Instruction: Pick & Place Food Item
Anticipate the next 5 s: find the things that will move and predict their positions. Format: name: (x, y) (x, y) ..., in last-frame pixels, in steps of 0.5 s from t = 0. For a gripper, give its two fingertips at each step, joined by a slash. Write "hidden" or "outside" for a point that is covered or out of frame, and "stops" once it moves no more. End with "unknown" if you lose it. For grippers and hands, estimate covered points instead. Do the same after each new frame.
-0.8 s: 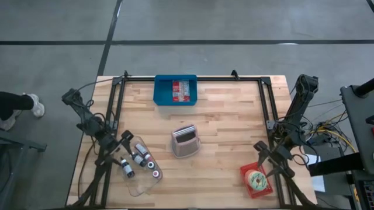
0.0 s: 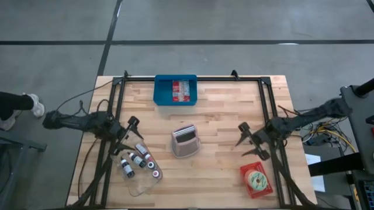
robot's left gripper: (144, 140)/(137, 151) (148, 130)/(141, 140) (148, 124)/(143, 135) (150, 124)/(146, 134) (152, 121)/(149, 131) (152, 120)/(150, 130) (152, 129)/(149, 140) (147, 130)/(143, 141) (146, 131)/(141, 142) stops
robot's right gripper: (242, 157)/(236, 148) (236, 145)/(232, 136) (236, 145)/(231, 136) (233, 141)/(230, 132) (230, 133)/(228, 125) (230, 133)/(228, 125) (229, 134)/(228, 125) (231, 134)/(229, 125) (232, 136)/(230, 127) (236, 133)/(234, 124) (235, 135)/(233, 126)

